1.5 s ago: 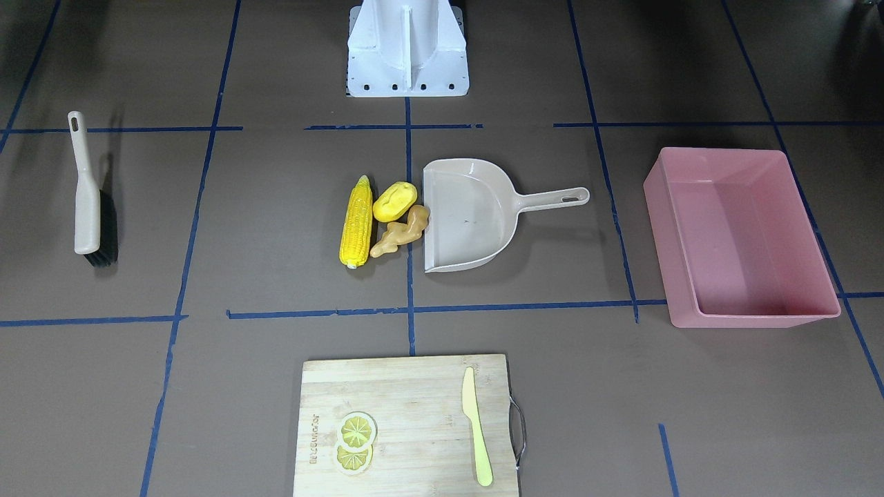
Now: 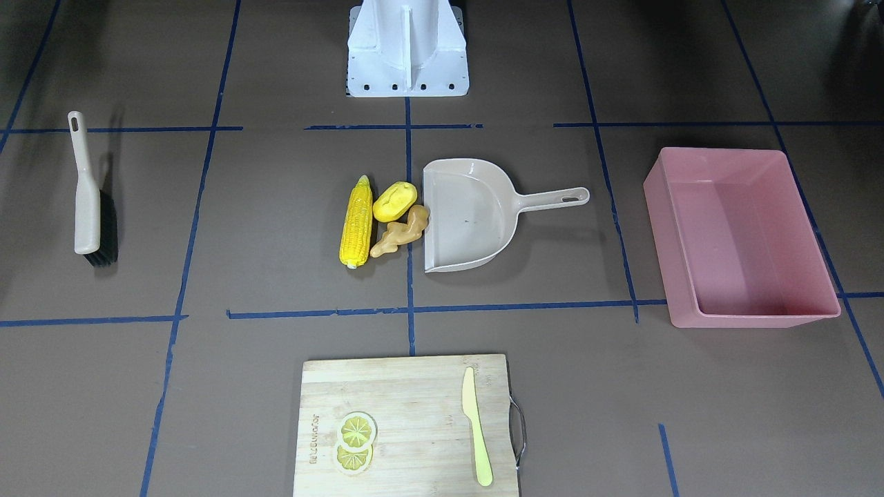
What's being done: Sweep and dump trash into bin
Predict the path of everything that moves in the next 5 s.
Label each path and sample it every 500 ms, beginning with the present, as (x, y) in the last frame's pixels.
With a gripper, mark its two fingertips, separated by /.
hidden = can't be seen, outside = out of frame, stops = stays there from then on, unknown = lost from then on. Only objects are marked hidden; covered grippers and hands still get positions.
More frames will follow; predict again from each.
white hand brush with black bristles: (90, 202) (90, 202) (90, 202) (90, 202) (90, 202) (90, 202) (90, 202) (92, 202) (99, 202) (106, 202) (124, 205)
robot's left gripper: outside outside/(835, 174) (751, 213)/(705, 178) (632, 215)/(597, 174) (569, 209)/(543, 168) (563, 209)/(537, 168) (562, 208)/(536, 168) (560, 206)/(534, 165) (559, 205)/(534, 165) (561, 207)/(535, 166) (561, 210)/(540, 168)
robot's right gripper: outside outside outside (1, 163)/outside (51, 156)/outside (94, 147)/(41, 160) (108, 148)/(56, 158) (102, 154)/(53, 164) (96, 160)/(68, 166) (103, 160)/(89, 163) (139, 161)/(125, 166)

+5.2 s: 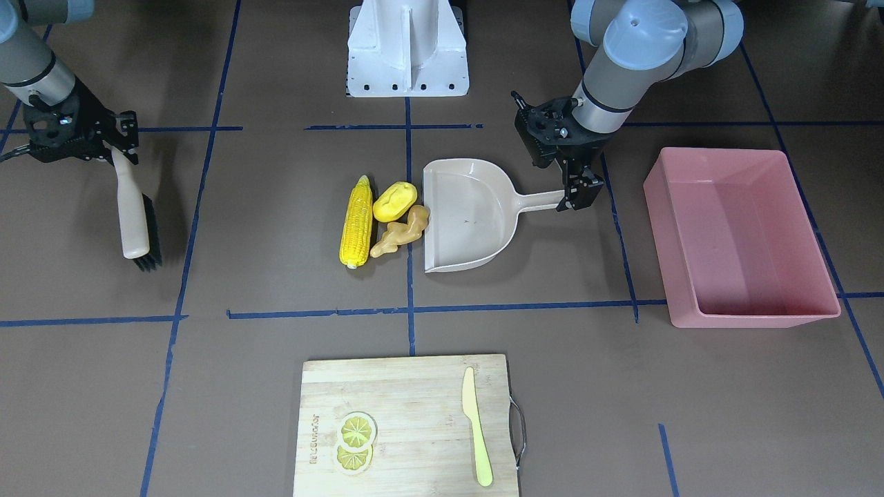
white hand brush with black bristles: (133, 207) (179, 206) (225, 206) (241, 205) (248, 204) (256, 202) (270, 199) (292, 197) (312, 197) (321, 199) (331, 202)
robot's left gripper: (560, 213)/(545, 171) (563, 223)/(553, 180) (553, 221)/(545, 180) (550, 221)/(543, 184) (549, 222)/(546, 207) (548, 223)/(546, 209) (550, 222)/(548, 207) (549, 223)/(547, 209) (544, 224)/(542, 210) stops
robot's right gripper: (153, 162)/(139, 166) (204, 161)/(191, 165) (237, 158)/(223, 161) (248, 155)/(235, 158) (254, 153)/(241, 156) (258, 154)/(245, 157) (279, 149)/(266, 152) (305, 145)/(293, 147) (320, 145)/(308, 147) (335, 150)/(322, 152) (347, 154)/(334, 156)

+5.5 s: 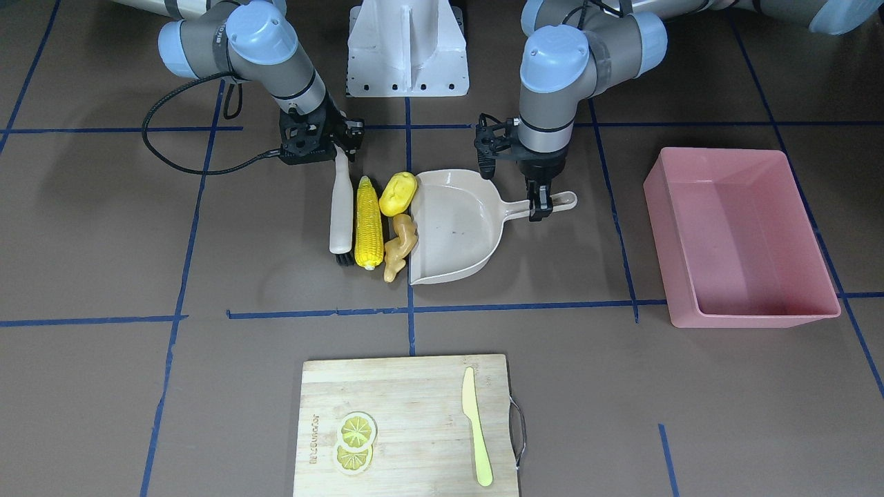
white hand brush with black bristles: (343, 204) (355, 200) (362, 196) (356, 190) (351, 184) (333, 182) (274, 195) (247, 204) (229, 211) stops
white dustpan: (463, 224) (445, 217) (432, 213) (427, 214) (422, 215) (421, 218) (433, 229) (539, 224) (658, 217) (735, 215) (812, 214)
yellow corn cob: (369, 224) (381, 220) (390, 217) (392, 217) (394, 218) (399, 221) (417, 231) (524, 227) (641, 221) (710, 221) (778, 222)
yellow potato: (398, 193) (409, 183) (417, 177) (415, 179) (414, 181) (416, 184) (429, 189) (525, 181) (633, 171) (711, 174) (788, 176)
brown ginger root: (399, 247) (411, 240) (420, 234) (424, 233) (428, 232) (436, 233) (458, 243) (564, 233) (681, 222) (756, 223) (832, 223)
robot's left gripper: (536, 221)/(534, 207) (517, 212)/(515, 199) (503, 210)/(501, 196) (496, 211)/(494, 198) (492, 212)/(490, 199) (489, 208)/(485, 195) (508, 211)/(501, 197) (605, 197)/(593, 183) (741, 170)/(725, 156) (867, 161)/(849, 148) outside
robot's right gripper: (352, 154)/(340, 156) (364, 150)/(351, 152) (375, 144)/(363, 146) (384, 138)/(372, 140) (379, 133)/(366, 135) (358, 121)/(345, 123) (301, 134)/(287, 135) (261, 150)/(248, 150) (254, 155)/(240, 155) stops

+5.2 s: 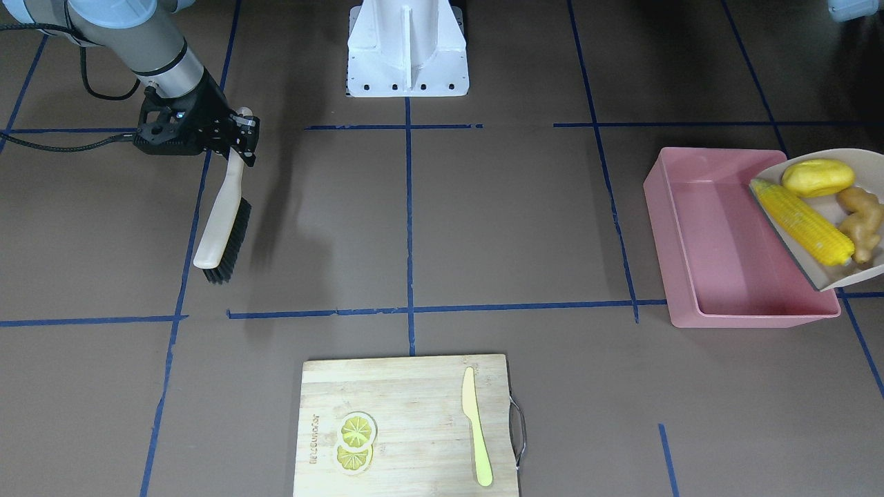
white dustpan: (841, 214) (818, 217) (796, 220) (773, 223) (665, 216) (549, 207) (499, 202) (482, 197) (481, 200) stops
yellow corn cob: (804, 222) (768, 238) (732, 254) (696, 271) stops
yellow potato: (818, 177) (776, 182) (734, 187) (691, 191) stops
brown ginger root: (860, 224) (828, 236) (795, 248) (763, 260) stops
robot's left gripper: outside outside outside outside (717, 228)/(711, 211) (595, 208)/(592, 193) (562, 196)/(560, 182) (555, 197)/(553, 184) (552, 197)/(550, 183) (550, 203)/(544, 171) (565, 209)/(551, 171)

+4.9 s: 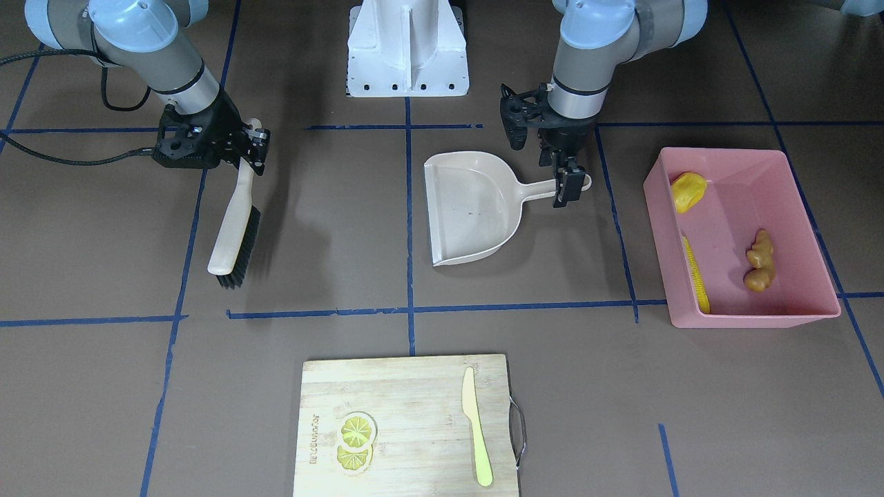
white hand brush with black bristles: (236, 221) (177, 218) (117, 216) (58, 213) (46, 212) (39, 211) stops
robot's left gripper: (557, 206)/(546, 169) (630, 224)/(602, 186) (726, 223)/(677, 191) (810, 221)/(748, 194) (864, 214)/(795, 193) (867, 208)/(800, 188) (875, 210)/(807, 193) outside/(866, 183) outside stops
robot's right gripper: (262, 169)/(248, 169) (225, 157)/(211, 157) (158, 150)/(144, 150) (88, 161)/(74, 161) (64, 169)/(51, 170) (60, 166)/(47, 167) (65, 164)/(39, 166) (56, 157)/(12, 160) (14, 159)/outside outside outside

